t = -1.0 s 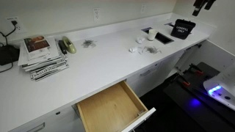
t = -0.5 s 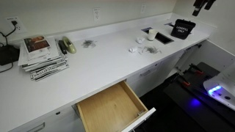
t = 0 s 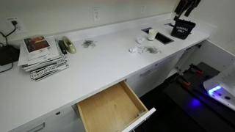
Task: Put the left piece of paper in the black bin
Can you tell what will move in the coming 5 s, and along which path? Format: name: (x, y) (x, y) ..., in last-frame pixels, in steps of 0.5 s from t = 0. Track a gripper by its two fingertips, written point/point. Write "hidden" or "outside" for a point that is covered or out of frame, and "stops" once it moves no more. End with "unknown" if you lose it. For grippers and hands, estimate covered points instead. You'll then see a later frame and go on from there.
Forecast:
crumpled white paper: (133, 49) (133, 49) (133, 49) (133, 49) (133, 49) (133, 49) (133, 49) (132, 48) (142, 43) (154, 38) (167, 31)
gripper: (185, 16)/(175, 20) (162, 30)/(153, 33) (158, 35)/(149, 38) (152, 36)/(143, 39) (144, 43)/(136, 45) (139, 46)/(132, 48) (137, 49)/(132, 50) (134, 50)/(133, 50) (133, 47)/(133, 47) (147, 39)/(147, 39) (169, 32)/(169, 32)

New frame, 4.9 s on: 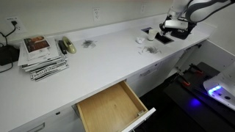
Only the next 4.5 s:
crumpled white paper: (162, 33) (179, 27) (181, 23) (182, 22) (183, 21) (184, 20) hidden hidden hidden hidden
gripper: (164, 34)/(164, 34) (181, 27)/(181, 27) (184, 23)/(184, 23) (191, 20)/(191, 20) (191, 19)/(190, 19) (186, 20)/(185, 20) (187, 19)/(183, 19) (189, 18)/(181, 17) (201, 13)/(191, 13) (208, 10)/(197, 8)

